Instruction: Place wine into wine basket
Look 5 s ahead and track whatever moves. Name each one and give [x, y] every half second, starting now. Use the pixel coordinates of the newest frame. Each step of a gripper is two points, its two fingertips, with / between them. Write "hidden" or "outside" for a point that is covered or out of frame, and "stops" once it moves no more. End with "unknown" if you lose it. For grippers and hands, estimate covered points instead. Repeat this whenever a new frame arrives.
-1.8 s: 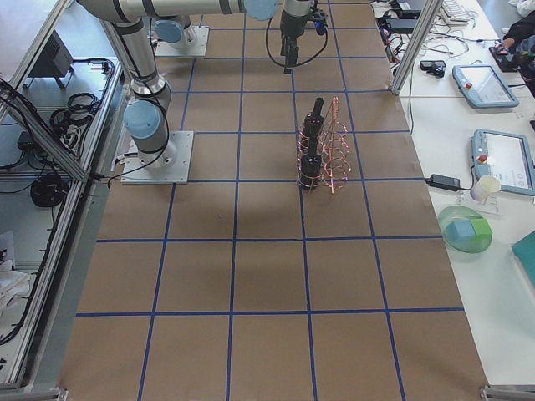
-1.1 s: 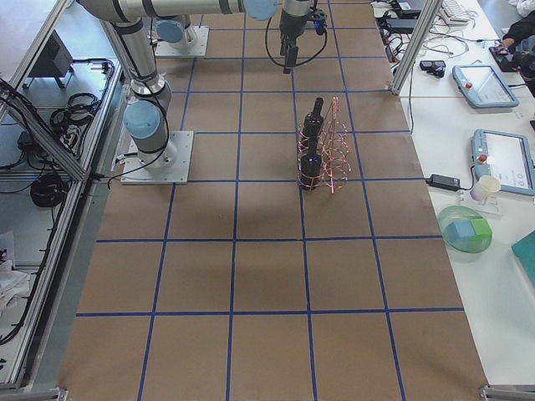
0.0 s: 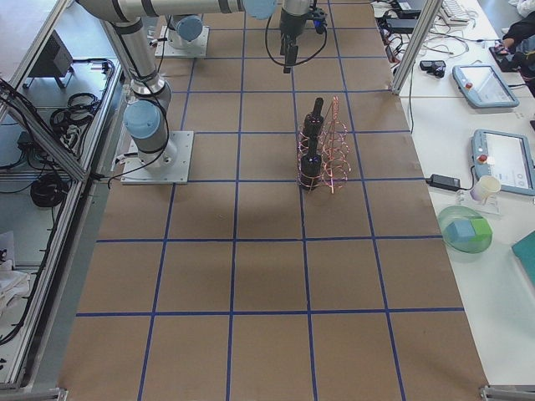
robot's left gripper: outside outside outside outside outside outside outside outside outside [280, 13]/[283, 17] [264, 32]/[267, 37]

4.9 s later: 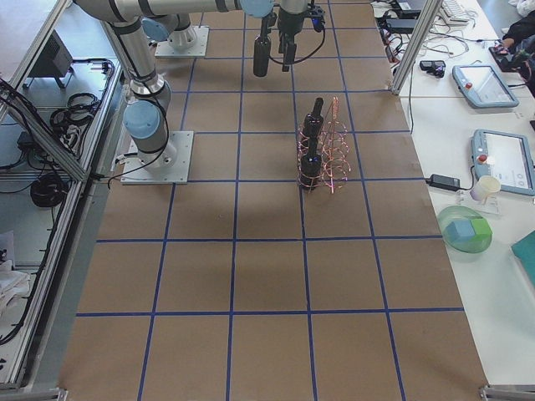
dark wine bottle: [262, 53] [260, 58] [258, 63] [257, 67] stops
robot's left gripper: [266, 28]/[270, 32] [262, 38]/[266, 43] [262, 41]/[265, 45] [261, 43]/[265, 47] [261, 43]/[264, 47] [260, 38]/[266, 46] [269, 9]/[275, 21] outside outside outside outside
robot's right gripper: [282, 54]/[285, 71] [282, 55]/[285, 71] [282, 55]/[285, 71] [282, 55]/[285, 72] [282, 54]/[285, 71] [281, 53]/[284, 70] [281, 54]/[284, 70] [280, 45]/[285, 61] [269, 27]/[275, 40] [258, 24]/[262, 36] [251, 30]/[254, 42]

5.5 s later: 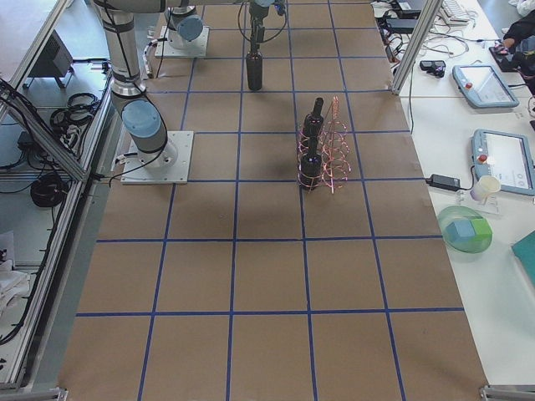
dark wine bottle: [253, 68] [253, 68] [253, 68] [253, 68] [254, 68] [257, 66] [268, 67] [281, 69] [290, 88] [299, 107] [305, 118]
robot's right gripper: [254, 38]/[257, 49] [254, 41]/[256, 49] [253, 41]/[256, 49] [252, 42]/[254, 51] [251, 45]/[253, 50] [253, 45]/[255, 49] [267, 39]/[269, 44] [276, 43]/[279, 48] [276, 58]/[279, 63] [293, 82]/[297, 87] [304, 92]/[309, 98]

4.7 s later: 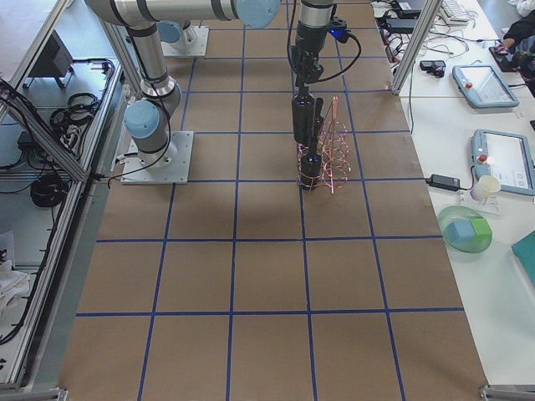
dark wine bottle: [303, 115] [306, 119] [310, 123] [313, 128] [312, 131] [311, 135] [312, 138] [312, 141] [311, 144] stops
robot's right gripper: [299, 87]/[304, 93] [307, 95]/[312, 100] [312, 98]/[316, 104] [311, 103]/[316, 109] [310, 105]/[315, 111] [310, 109]/[315, 116] [311, 113]/[315, 119] [312, 117]/[316, 123] [311, 120]/[316, 126] [309, 122]/[314, 129] [308, 124]/[312, 130]

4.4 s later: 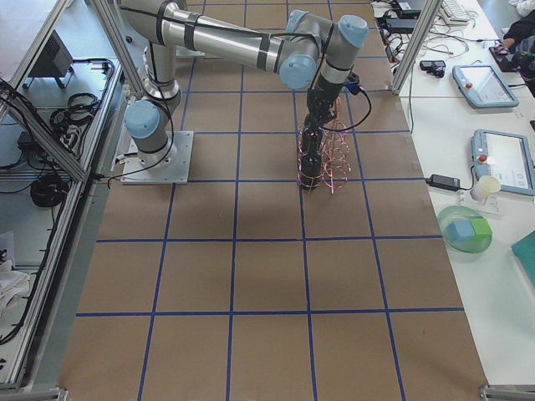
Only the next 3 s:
robot's right gripper: [310, 122]/[314, 128] [308, 123]/[312, 130] [306, 122]/[312, 131] [302, 105]/[314, 122] [301, 69]/[309, 88] [303, 48]/[307, 66] [297, 42]/[298, 59]

